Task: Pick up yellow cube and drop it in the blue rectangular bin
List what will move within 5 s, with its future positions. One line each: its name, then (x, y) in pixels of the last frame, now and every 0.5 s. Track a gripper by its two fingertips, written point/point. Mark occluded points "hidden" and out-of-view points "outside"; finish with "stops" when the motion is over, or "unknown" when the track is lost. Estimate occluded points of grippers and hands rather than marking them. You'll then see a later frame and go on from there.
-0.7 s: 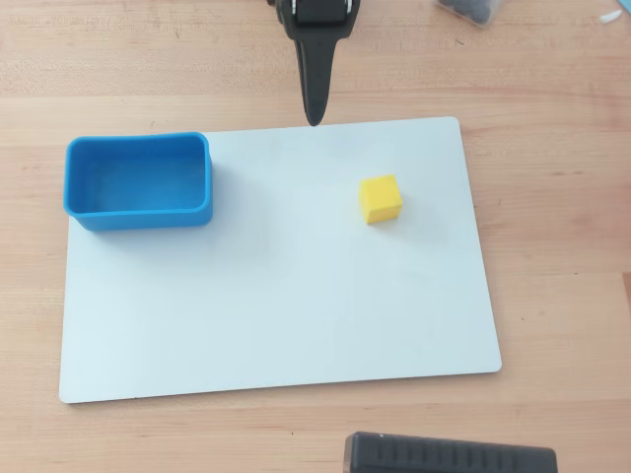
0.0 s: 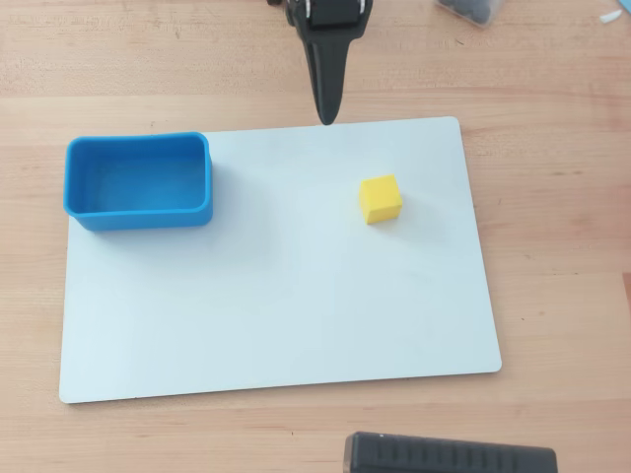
yellow cube: (381, 199) (381, 199) (381, 199) (381, 199) (381, 199) (381, 199) (380, 195) (376, 178) (374, 160) (212, 143) (162, 167)
gripper: (328, 129)/(328, 129) (345, 141)/(345, 141) (376, 179)/(376, 178) (400, 184)/(400, 184) (396, 187)/(390, 161) (376, 183)/(371, 143) (372, 186)/(368, 149) (376, 187)/(374, 166) (377, 169)/(375, 148) (216, 154)/(226, 136) (97, 131)/(116, 117)

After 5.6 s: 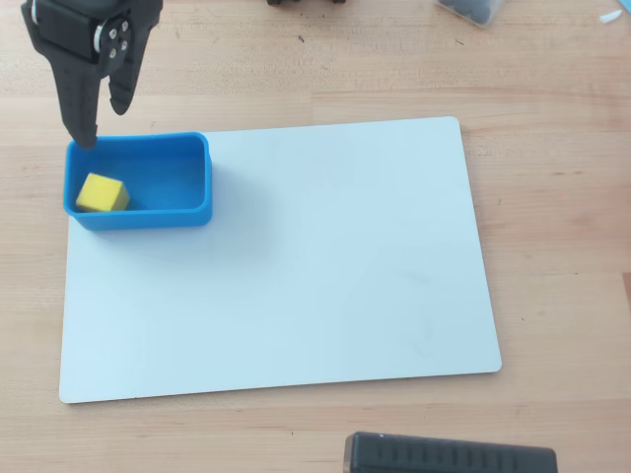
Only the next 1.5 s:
gripper: (97, 131)/(121, 114) (234, 129)/(235, 128) (287, 108)/(287, 108) (298, 122)/(298, 121)

